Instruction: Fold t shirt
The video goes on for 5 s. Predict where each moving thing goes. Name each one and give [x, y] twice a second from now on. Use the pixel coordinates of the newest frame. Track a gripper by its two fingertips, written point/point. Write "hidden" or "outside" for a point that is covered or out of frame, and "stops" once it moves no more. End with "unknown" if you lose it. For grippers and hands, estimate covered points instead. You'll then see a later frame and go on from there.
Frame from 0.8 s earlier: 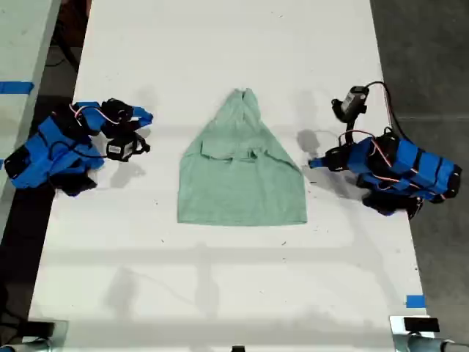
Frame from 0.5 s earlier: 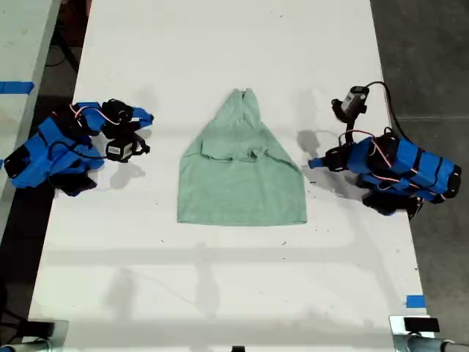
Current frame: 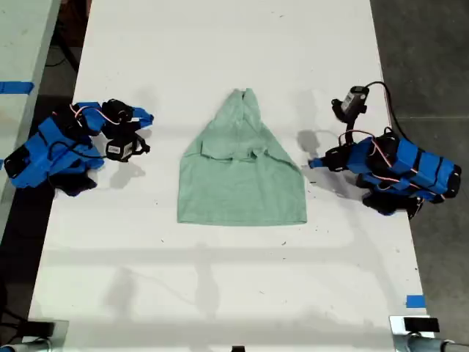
robot's right gripper: [317, 163]/[314, 164] [322, 164]/[321, 163] [328, 166]/[323, 165] [317, 189]/[300, 186] [311, 187]/[309, 187] [265, 189]/[264, 189] [271, 185]/[257, 188] [319, 186]/[318, 186] [312, 181]/[310, 182] stops

